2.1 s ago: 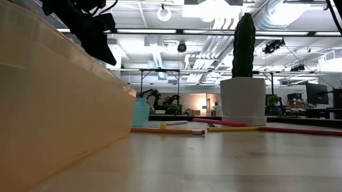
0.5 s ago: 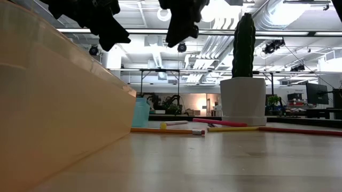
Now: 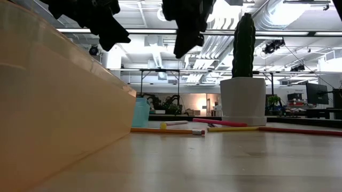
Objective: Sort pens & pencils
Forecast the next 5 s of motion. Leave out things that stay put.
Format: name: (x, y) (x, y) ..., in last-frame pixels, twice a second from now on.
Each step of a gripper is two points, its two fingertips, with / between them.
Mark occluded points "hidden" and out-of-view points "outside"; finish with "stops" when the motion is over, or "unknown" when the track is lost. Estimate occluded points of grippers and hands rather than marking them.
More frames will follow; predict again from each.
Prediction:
robot's left gripper: (128, 40)/(127, 36) (128, 41)/(127, 36) (128, 41)/(126, 36) (128, 41)/(126, 36) (126, 43)/(125, 38) (125, 45)/(123, 40) stops
robot's right gripper: (176, 54)/(177, 58) (180, 64)/(181, 68) (197, 92)/(198, 95) (200, 100)/(202, 101) (201, 101)/(203, 102) (196, 99)/(198, 100) (196, 103)/(198, 105) (193, 112)/(195, 113) (197, 113)/(199, 114) stops

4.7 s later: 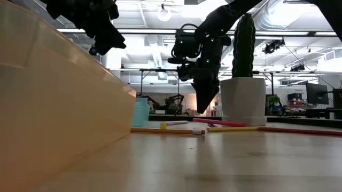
hot pink pen: (220, 123) (220, 123) (220, 123) (220, 123) (220, 123) (220, 123) (221, 123) (221, 123) (220, 123) (219, 122) (205, 110)
robot's right gripper: (199, 113)/(201, 114) (200, 113)/(201, 114) (200, 113)/(201, 114) (198, 116)/(199, 117) (200, 122)/(201, 122) (200, 122)/(202, 122) (200, 122)/(202, 122) (201, 122)/(201, 122) (200, 122)/(200, 122) (199, 122)/(199, 122) (185, 108)/(186, 108)

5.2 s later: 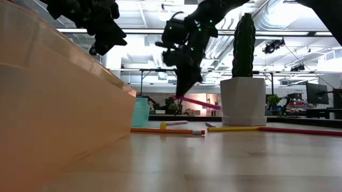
hot pink pen: (196, 102) (181, 78) (173, 62) (165, 49) (159, 38) (152, 28) (148, 21) (149, 21) (149, 21) (150, 20) (146, 23)
robot's left gripper: (125, 43)/(124, 37) (128, 39)/(127, 34) (131, 36)/(130, 31) (133, 35)/(132, 30) (138, 27)/(138, 22) (140, 22)/(140, 17) (141, 18)/(141, 13) (141, 16)/(141, 13) (142, 13)/(142, 11) stops
robot's right gripper: (177, 97)/(178, 98) (162, 71)/(163, 71) (156, 52)/(157, 53) (149, 35)/(150, 37) (141, 15)/(142, 16) (135, 5)/(136, 7) (134, 2)/(134, 4) (134, 2)/(134, 4) (133, 2)/(134, 3) (133, 1)/(135, 6) outside/(133, 4)

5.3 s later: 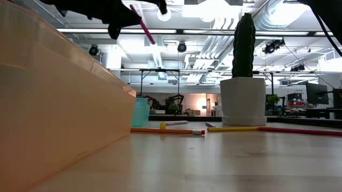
hot pink pen: (143, 25) (130, 45) (120, 64) (116, 71) hidden hidden hidden hidden hidden hidden hidden
robot's left gripper: (140, 22)/(139, 20) (130, 44)/(130, 43) (117, 61)/(117, 60) (116, 72)/(116, 71) (118, 71)/(118, 70) (124, 44)/(123, 43) (121, 33)/(121, 32) (120, 34)/(120, 32) (119, 36)/(118, 34) stops
robot's right gripper: outside outside outside outside/(139, 2) outside/(140, 6) (151, 15)/(153, 21) (159, 33)/(160, 39) (169, 64)/(170, 69) (160, 68)/(163, 73) (175, 78)/(176, 80) (181, 83)/(179, 84)

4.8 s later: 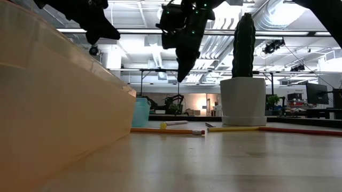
robot's right gripper: (179, 81)/(179, 82) (184, 92)/(181, 92) (186, 96)/(183, 95) (184, 96)/(179, 94) (182, 105)/(176, 104) (176, 113)/(170, 111) (175, 113)/(169, 111) (176, 117)/(170, 115) (177, 122)/(171, 120) stops

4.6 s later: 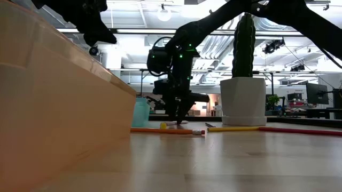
pale pink pen: (176, 123) (176, 123) (177, 123) (178, 123) (180, 123) (181, 123) (182, 123) (181, 122) (180, 121) (179, 119) (178, 113)
robot's right gripper: (177, 124)/(171, 123) (177, 124)/(171, 123) (177, 124)/(172, 123) (180, 125)/(175, 124) (184, 125)/(179, 124) (183, 125)/(179, 124) (182, 125)/(180, 125) (178, 124)/(177, 123) (178, 122)/(177, 122) (179, 122)/(178, 122) (178, 115)/(176, 114)

